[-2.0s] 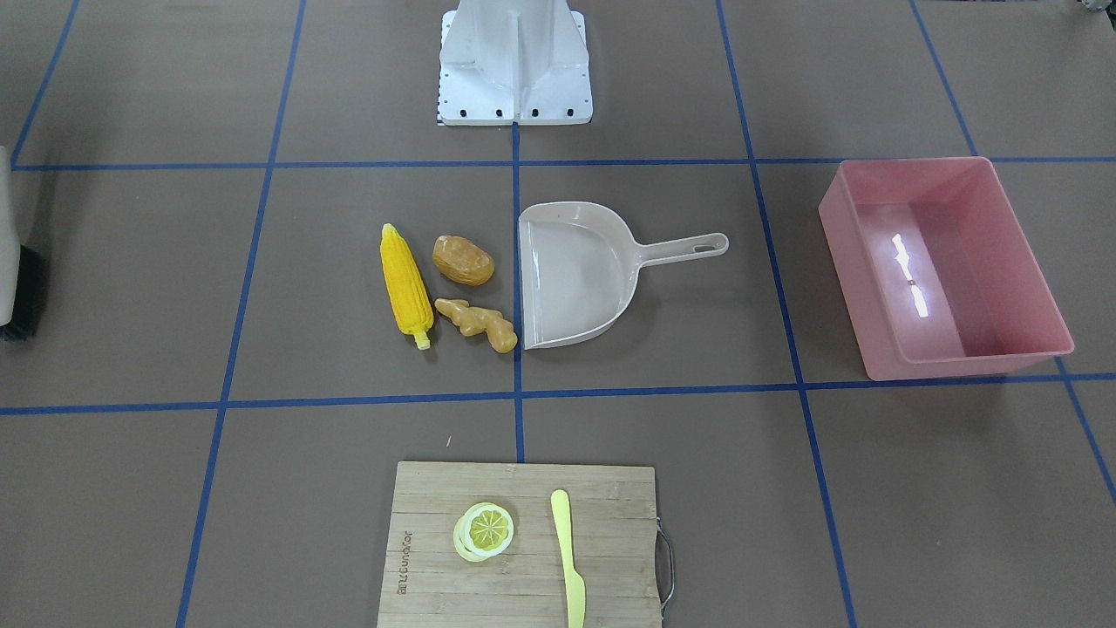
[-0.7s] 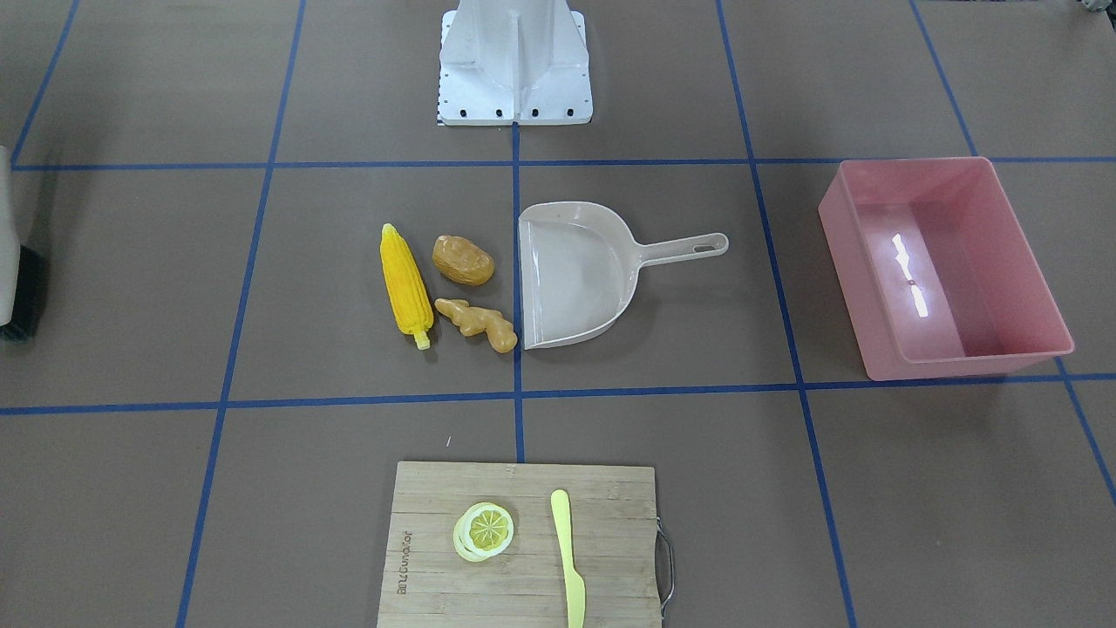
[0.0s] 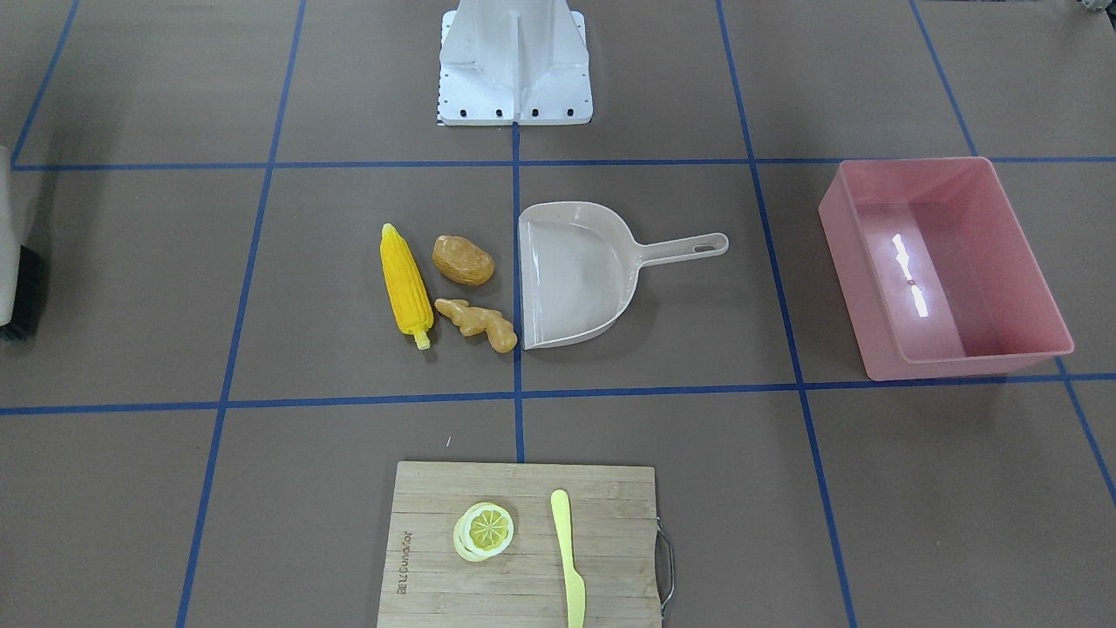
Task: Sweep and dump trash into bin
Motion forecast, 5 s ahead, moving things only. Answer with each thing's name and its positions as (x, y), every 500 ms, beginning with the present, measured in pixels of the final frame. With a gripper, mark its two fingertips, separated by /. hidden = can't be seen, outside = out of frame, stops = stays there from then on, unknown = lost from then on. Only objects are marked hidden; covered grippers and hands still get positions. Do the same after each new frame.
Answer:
robot's left gripper: outside outside outside outside outside/(1074, 203) (995, 266)/(927, 215) (834, 252)/(784, 195) (746, 236)/(711, 182) (710, 229)/(691, 177) (698, 254)/(684, 202) (697, 273)/(682, 221)
robot's right gripper: outside outside outside (15, 192)/outside (21, 193)/outside (21, 194)/outside (26, 194)/outside (29, 193)/outside (24, 194)/(5, 195) (32, 195)/(13, 197) (46, 181)/(29, 184)

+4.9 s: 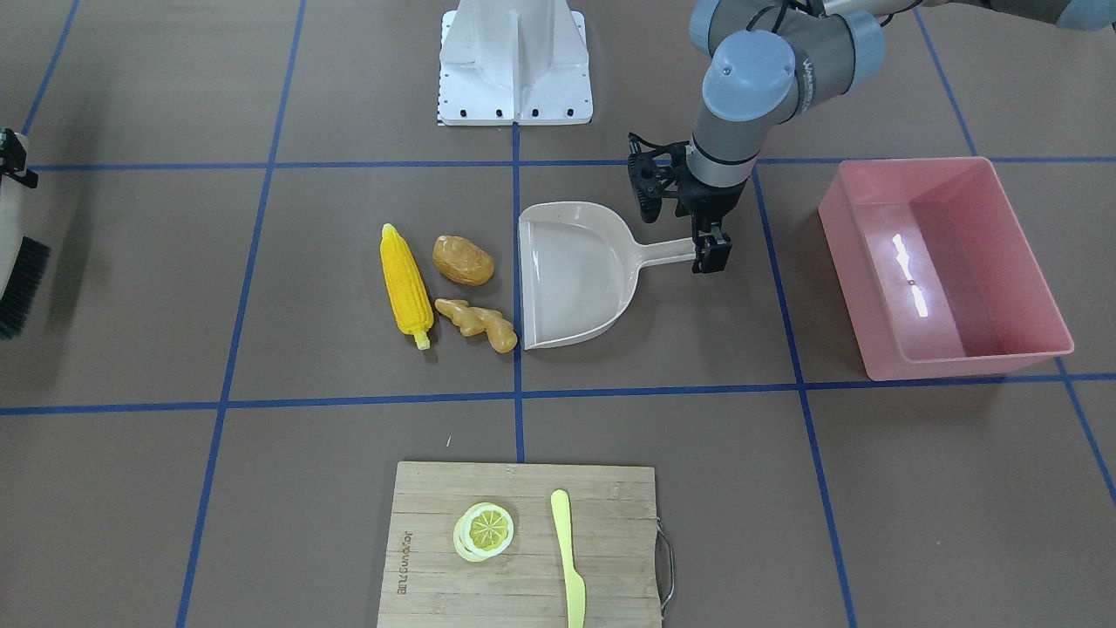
yellow corn cob: (405, 284) (405, 284) (405, 284) (405, 284) (405, 284) (405, 284) (405, 284) (405, 285) (408, 286) (421, 286) (434, 286)
white dustpan: (589, 270) (589, 270) (591, 273) (596, 282) (600, 290) (601, 292) (591, 288) (583, 291) stops
white brush with black bristles: (12, 258) (77, 262) (142, 267) (205, 271) (269, 275) (307, 277) (304, 289) (332, 273) (359, 258) (375, 259) (390, 261)
robot's left gripper: (697, 270)/(682, 219) (700, 287)/(685, 236) (697, 294)/(683, 245) (691, 282)/(687, 264) (697, 277)/(696, 274) (701, 273)/(700, 271) (690, 271)/(690, 269) (675, 278)/(675, 276) stops
robot's right gripper: (41, 185)/(24, 187) (85, 179)/(71, 183) (185, 188)/(170, 193) (300, 192)/(286, 197) (319, 196)/(305, 202) (321, 198)/(307, 204) (326, 212)/(313, 217) (347, 200)/(335, 205) (372, 185)/(361, 190) (388, 183)/(376, 188) (404, 187)/(392, 192)

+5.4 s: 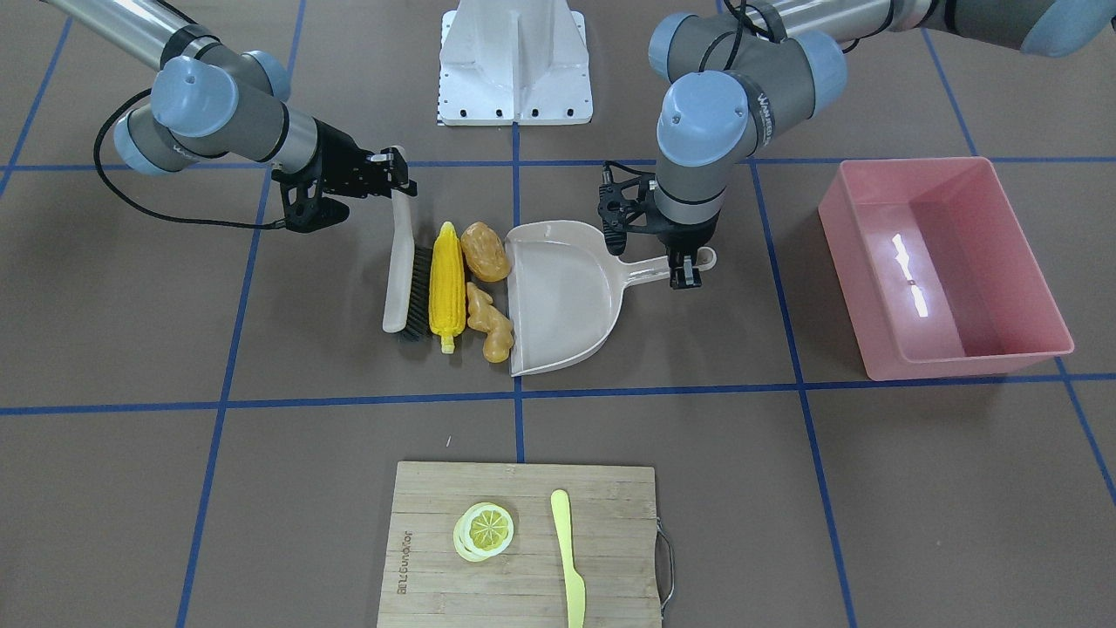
yellow corn cob: (446, 286) (469, 288) (487, 289) (504, 290) (520, 291) (528, 292) (537, 293) stops
brown potato: (485, 251) (504, 246) (520, 250) (536, 255) (551, 259) (561, 262) (571, 266) stops
tan ginger root: (488, 323) (507, 320) (524, 322) (540, 325) (555, 328) (565, 327) (576, 326) stops
white brush with black bristles: (405, 262) (430, 266) (449, 267) (468, 268) (485, 269) (494, 269) (503, 269) (505, 266) (503, 262) (502, 258) (491, 248)
robot's right gripper: (425, 190)/(412, 194) (450, 194)/(437, 198) (470, 197)/(456, 202) (490, 197)/(477, 201) (505, 198)/(490, 202) (516, 198)/(501, 202) (525, 197)/(510, 200) (528, 194)/(513, 198) (530, 191)/(515, 193) (524, 178)/(508, 181) (513, 166)/(496, 168)

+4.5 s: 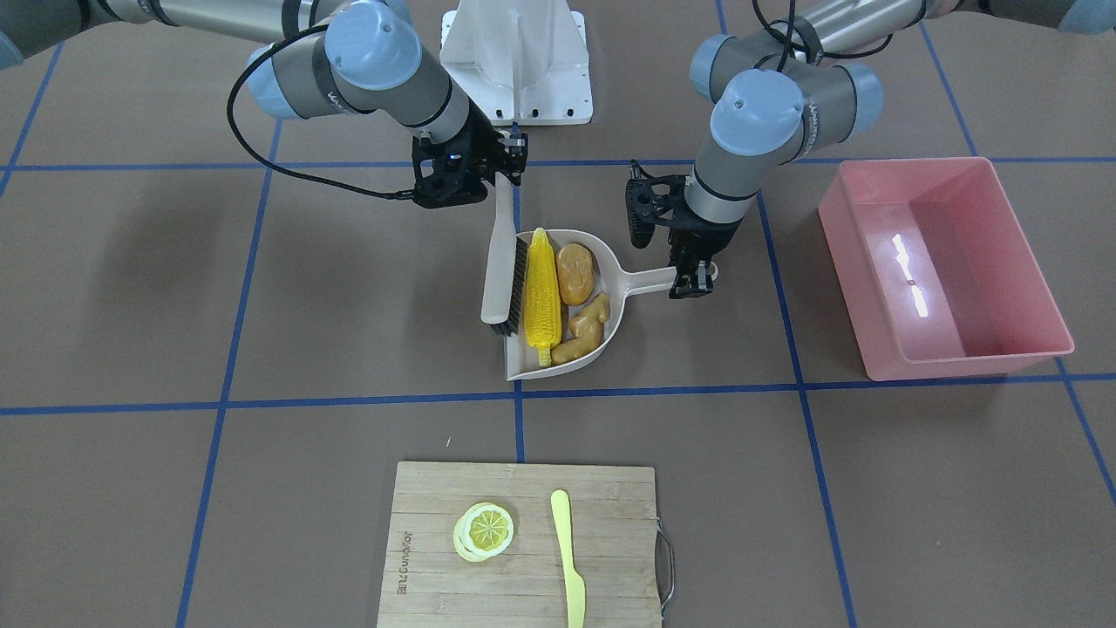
yellow corn cob: (542, 297) (535, 300) (523, 301) (561, 303) (643, 308) (724, 309) (803, 278) (881, 247) (917, 207) (949, 167) (944, 164)
brown potato: (575, 274) (568, 274) (555, 272) (588, 268) (661, 265) (734, 259) (803, 227) (871, 196) (906, 159) (936, 122) (934, 119)
tan ginger root: (584, 331) (583, 331) (574, 330) (616, 329) (702, 327) (787, 323) (865, 288) (942, 254) (971, 214) (996, 174) (991, 165)
white dustpan: (579, 298) (574, 301) (563, 302) (601, 301) (682, 301) (762, 297) (837, 264) (911, 231) (942, 193) (970, 155) (966, 148)
white brush with black bristles: (502, 258) (491, 248) (453, 249) (374, 255) (273, 260) (175, 264) (106, 270) (37, 275) (17, 294) (2, 314) (3, 324)
robot's left gripper: (672, 289)/(672, 287) (669, 285)/(669, 283) (653, 277)/(653, 275) (670, 270)/(670, 268) (753, 261)/(752, 260) (870, 236)/(868, 235) (951, 194)/(949, 192) (999, 158)/(997, 157) (1036, 120)/(1034, 119) (1036, 98)/(1035, 96) (1033, 82)/(1031, 81)
robot's right gripper: (524, 178)/(508, 181) (513, 166)/(496, 168) (477, 163)/(459, 166) (416, 172)/(397, 175) (321, 175)/(302, 178) (204, 171)/(185, 175) (111, 172)/(92, 176) (63, 185)/(43, 188) (26, 197)/(7, 200) (5, 220)/outside (2, 234)/outside

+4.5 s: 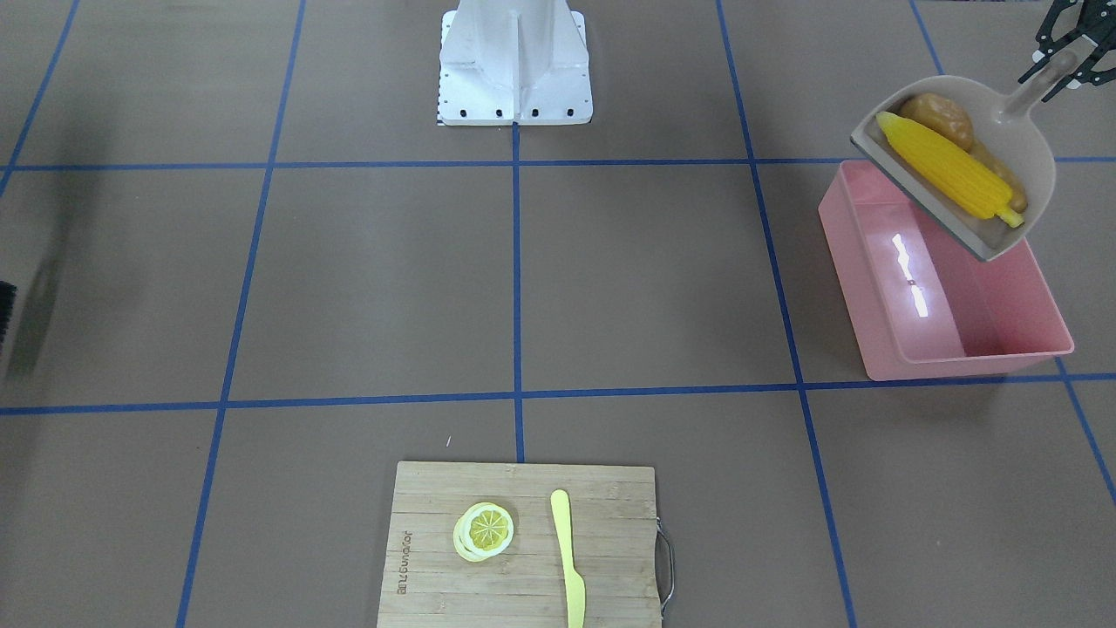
yellow corn cob: (949, 167) (944, 164) (940, 161) (933, 169) (921, 205) (909, 241) (908, 239) (909, 228) stops
brown potato: (936, 122) (935, 120) (933, 117) (931, 127) (931, 171) (931, 214) (918, 244) (901, 272) (891, 290) stops
tan ginger root: (996, 174) (991, 165) (987, 157) (981, 152) (974, 157) (967, 163) (943, 197) (915, 237) (898, 262) stops
white dustpan: (970, 155) (966, 148) (962, 141) (958, 135) (955, 130) (951, 125) (947, 114) (944, 103) (952, 102) (981, 120) (1010, 137)
white brush with black bristles: (2, 314) (3, 324) (4, 334) stops
robot's left gripper: (1036, 98)/(1035, 96) (1033, 82)/(1031, 81) (1032, 76)/(1031, 74) (1034, 54)/(1032, 53) (1033, 49)/(1031, 47) (1025, 41)/(1024, 40) (1008, 21)/(1007, 19) (1003, 1)/outside outside outside (1098, 6)/(1096, 5)
robot's right gripper: (5, 220)/outside (2, 234)/outside (10, 238)/outside (20, 245)/(1, 246) (21, 254)/(2, 255) (22, 256)/(3, 257) (28, 257)/(9, 258) (40, 259)/outside (45, 259)/outside outside outside

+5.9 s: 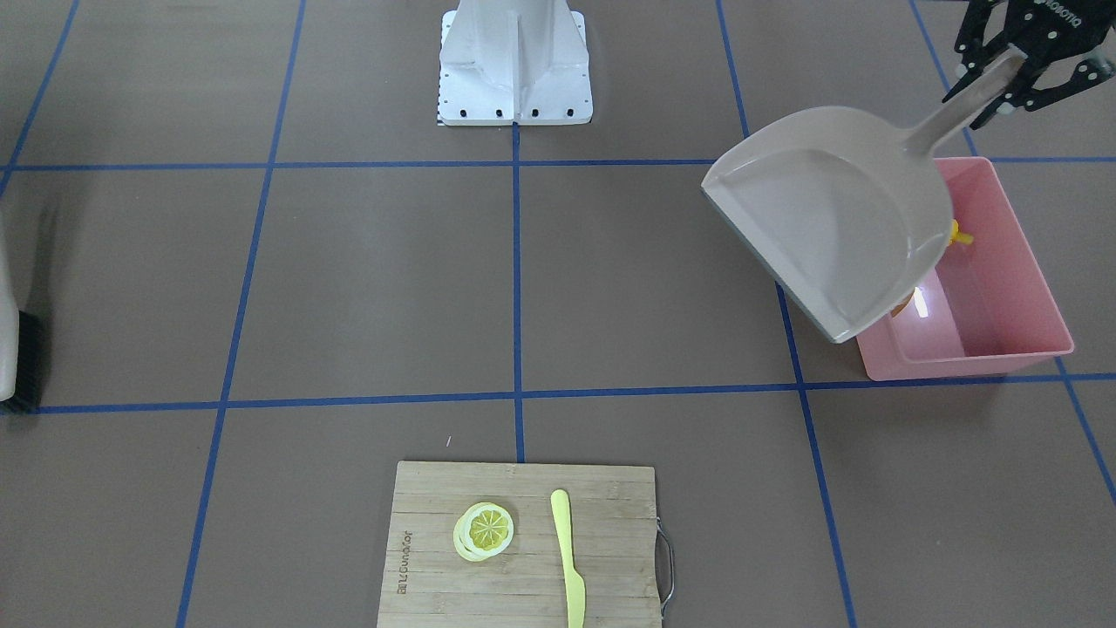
white dustpan: (846, 206) (754, 203) (663, 199) (597, 200) (600, 209) (601, 214) stops
robot's left gripper: (962, 119)/(960, 117) (839, 173)/(838, 171) (741, 181)/(741, 179) (697, 185)/(697, 183) (696, 203)/(696, 201) (695, 214)/(695, 212) (697, 216)/(696, 197) (731, 206)/(725, 158) (877, 249)/(829, 201) (1053, 259)/(978, 228) outside

